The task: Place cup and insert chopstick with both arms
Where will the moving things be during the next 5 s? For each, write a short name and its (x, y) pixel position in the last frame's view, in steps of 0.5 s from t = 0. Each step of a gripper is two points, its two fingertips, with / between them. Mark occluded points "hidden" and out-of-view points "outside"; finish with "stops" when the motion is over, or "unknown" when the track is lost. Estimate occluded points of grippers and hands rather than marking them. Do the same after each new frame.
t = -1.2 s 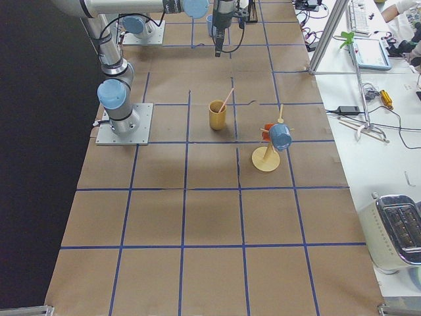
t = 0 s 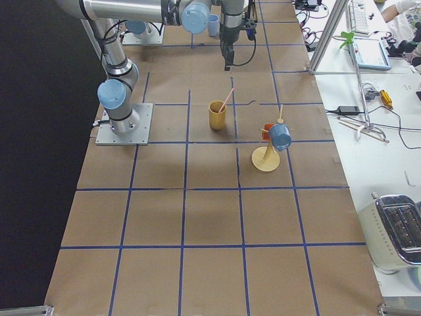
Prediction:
pink chopstick: (224, 105) (224, 105) (224, 105) (224, 105) (224, 104) (223, 96) (222, 89) (220, 80) (219, 71) (225, 64) (230, 57)
light blue cup: (213, 25) hidden hidden hidden (213, 26) hidden hidden hidden (229, 59) stops
right gripper: (227, 70)/(228, 66) (234, 94)/(234, 88) (233, 95)/(234, 91) (232, 96)/(233, 93) (231, 95)/(232, 93) (233, 85)/(233, 83) (235, 75)/(235, 73) (234, 66)/(234, 64) (234, 59)/(234, 57) (240, 52)/(240, 50) (245, 45)/(245, 43)

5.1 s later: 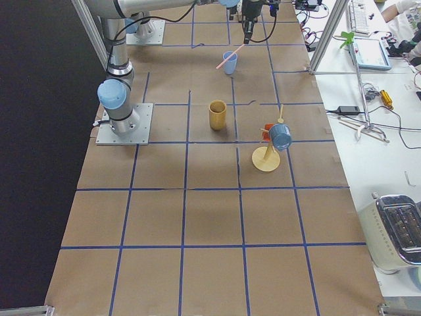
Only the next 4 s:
pink chopstick: (231, 56) (237, 48) (242, 40) (241, 45) (238, 51) (236, 55) stops
right gripper: (246, 43)/(246, 41) (250, 36)/(250, 34) (255, 29)/(255, 27) (254, 34)/(254, 32) (253, 41)/(253, 38) (250, 44)/(250, 40) (244, 42)/(245, 39) (237, 46)/(237, 43) (228, 54)/(229, 50)

